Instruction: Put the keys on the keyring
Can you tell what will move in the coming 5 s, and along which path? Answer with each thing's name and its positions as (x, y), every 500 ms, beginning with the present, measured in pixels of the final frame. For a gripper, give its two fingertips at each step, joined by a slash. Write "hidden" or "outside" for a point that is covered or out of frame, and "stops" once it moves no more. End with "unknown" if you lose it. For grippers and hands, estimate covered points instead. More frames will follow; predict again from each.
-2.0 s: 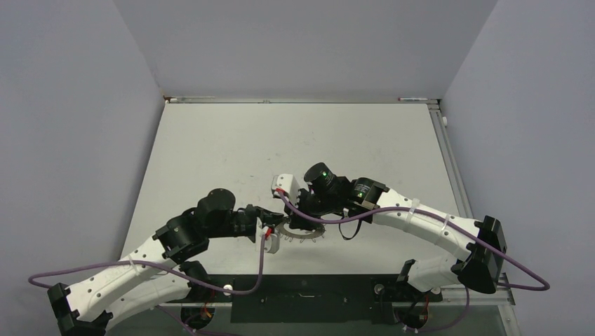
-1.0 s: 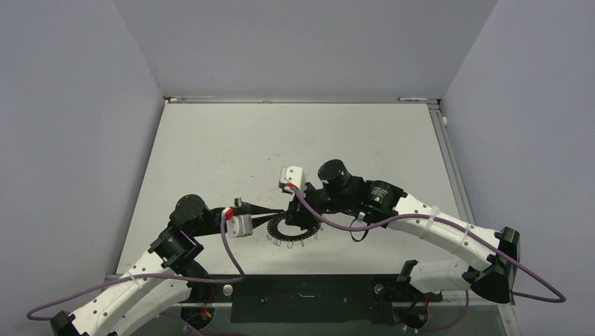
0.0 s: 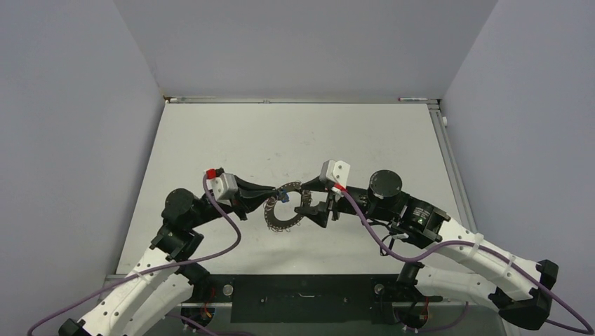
metal ring disc with keyrings: (287, 206) (283, 205) (265, 210) (278, 211) (283, 212) (278, 213) (275, 213) (277, 213) (274, 215) (277, 215) (286, 222)
blue-headed key: (284, 198) (282, 196) hidden hidden hidden hidden hidden hidden (280, 210) (284, 207) hidden
robot's left gripper: (276, 188)/(277, 190) (273, 185)/(274, 187) (273, 189)/(273, 191) (273, 189)/(273, 191) (272, 190)/(273, 192) (273, 192)/(273, 194) (273, 192)/(273, 195) (273, 193)/(273, 195) (271, 190)/(272, 196) (267, 189)/(271, 204) (275, 200)/(276, 210)
robot's right gripper: (295, 208)/(300, 186) (282, 202)/(285, 188) (273, 208)/(275, 193) (281, 206)/(283, 190) (282, 198)/(284, 186) (276, 197)/(278, 187) (274, 198)/(275, 191) (273, 198)/(274, 194) (274, 198)/(274, 195) (278, 198)/(278, 195) (285, 208)/(285, 205)

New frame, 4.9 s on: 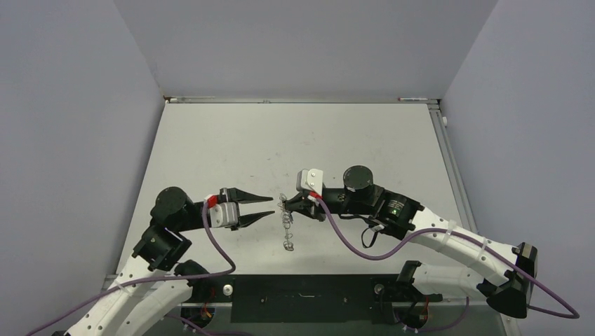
metal ring disc with keyrings: (286, 222) (286, 227) (285, 229) (283, 227) (280, 228) (278, 232) stops
robot's left gripper: (273, 199)/(275, 210) (283, 206)/(284, 216) (282, 208)/(283, 214) (283, 212)/(283, 214) (279, 210)/(279, 212) (277, 214)/(277, 216) (277, 216)/(277, 219) (277, 216)/(277, 218) (276, 213)/(277, 216) stops
robot's right gripper: (285, 207)/(285, 204) (284, 213)/(284, 210) (283, 216)/(283, 212) (283, 216)/(283, 213) (288, 210)/(291, 189) (286, 215)/(286, 201) (281, 220)/(280, 211) (282, 219)/(280, 208) stops

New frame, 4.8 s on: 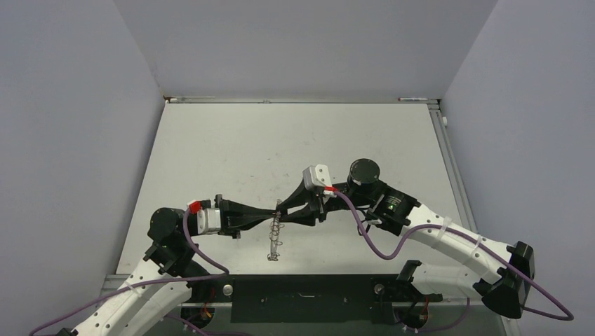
metal ring disc with keyrings: (276, 231) (275, 230) (274, 229) (273, 228) (279, 228) (283, 230) (284, 232) (283, 233) (283, 233) (282, 230) (280, 220)
blue-headed key: hidden hidden hidden (281, 222) (288, 223) (293, 225) (294, 227) (294, 227) (294, 228) (293, 226) (288, 214)
key with black tag: (281, 214) hidden hidden hidden hidden hidden hidden hidden hidden hidden (289, 206)
robot's left gripper: (276, 211)/(276, 213) (275, 208)/(276, 210) (275, 205)/(275, 207) (276, 205)/(277, 210) (273, 203)/(275, 213) (286, 205)/(287, 214) (285, 207)/(285, 216) (286, 208)/(286, 217) (288, 215)/(288, 219) (286, 215)/(286, 217) (282, 203)/(282, 205)
robot's right gripper: (279, 219)/(277, 208) (276, 216)/(275, 207) (275, 212)/(274, 208) (279, 214)/(279, 211) (285, 216)/(285, 213) (290, 219)/(290, 215) (290, 221)/(289, 218) (290, 222)/(289, 218) (290, 222)/(290, 219) (290, 224)/(290, 207) (293, 215)/(294, 197)

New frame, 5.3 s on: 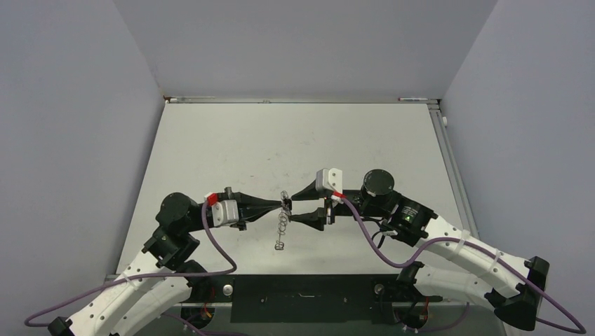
metal ring disc with keyrings: (283, 221) (280, 220) (281, 237) (298, 251) (298, 252) (298, 252) (298, 252) (306, 233) (311, 214) (304, 226) (307, 242)
blue-headed key: (288, 213) hidden (285, 226) (307, 247) (308, 248) (308, 248) (306, 248) hidden hidden (310, 229) (304, 228)
key with black tag: (288, 205) (283, 211) (284, 221) (299, 240) (299, 240) (299, 240) (298, 240) (302, 221) (297, 208) hidden (308, 271)
robot's left gripper: (281, 202)/(282, 204) (280, 201)/(280, 204) (280, 200)/(280, 202) (279, 190)/(280, 195) (288, 205)/(293, 215) (277, 203)/(285, 212) (272, 199)/(280, 208) (265, 194)/(274, 202) (254, 184)/(263, 192) (256, 184)/(265, 192) (267, 192)/(274, 203)
robot's right gripper: (290, 216)/(291, 198) (284, 210)/(285, 201) (284, 212)/(285, 197) (292, 188)/(301, 176) (326, 210)/(342, 209) (315, 237)/(328, 238) (316, 243)/(319, 243) (314, 223)/(316, 223) (308, 201)/(311, 200) (314, 233)/(317, 231) (307, 223)/(308, 220)

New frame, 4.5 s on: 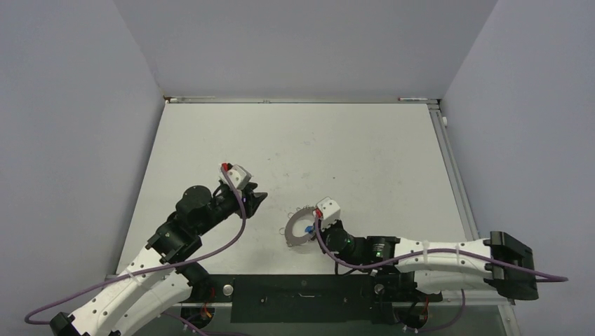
metal ring disc with keyrings: (303, 227) (308, 243) (304, 245) (301, 247) (291, 228) (288, 243) (279, 240) (286, 239) (288, 233) (285, 225) (284, 218)
blue-headed key: (310, 229) (303, 228) (297, 229) (291, 230) (287, 233) (282, 230) (275, 227) (273, 221) (272, 216) (273, 214) (274, 210)
robot's left gripper: (257, 185)/(266, 192) (269, 194)/(275, 206) (276, 206)/(278, 229) (277, 210)/(278, 232) (278, 216)/(277, 235) (279, 217)/(277, 234) (278, 221)/(278, 229) (275, 216)/(276, 219) (274, 214)/(274, 216) (275, 212)/(276, 214) (276, 209)/(276, 212)
robot's right gripper: (313, 230)/(315, 229) (305, 225)/(306, 222) (298, 220)/(299, 216) (295, 222)/(295, 218) (287, 225)/(287, 221) (282, 223)/(281, 219) (277, 220)/(276, 217) (280, 218)/(279, 215) (284, 216)/(283, 212) (284, 211)/(283, 207) (282, 203)/(282, 200)

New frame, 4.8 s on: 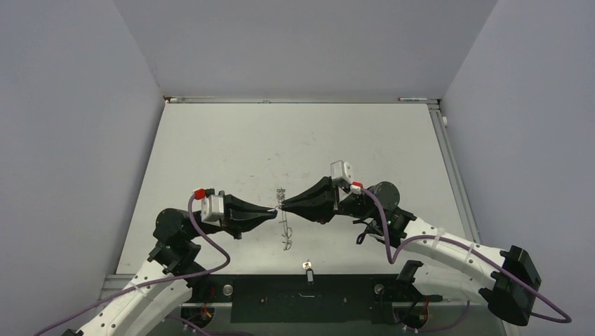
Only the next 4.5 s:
metal ring disc with keyrings: (284, 219) (286, 215) (288, 210) (287, 207) (281, 220) (279, 227) stops
robot's left gripper: (276, 210)/(276, 212) (275, 208)/(276, 210) (276, 203)/(277, 205) (278, 198)/(278, 200) (279, 205)/(280, 207) (275, 206)/(275, 208) (275, 207)/(276, 210) stops
robot's right gripper: (282, 205)/(282, 202) (283, 200)/(283, 197) (283, 190)/(283, 188) (286, 181)/(287, 180) (286, 166)/(286, 165) (292, 171)/(294, 169) (288, 207)/(295, 181) (288, 215)/(289, 196) (279, 224)/(278, 211) (278, 214)/(279, 209)

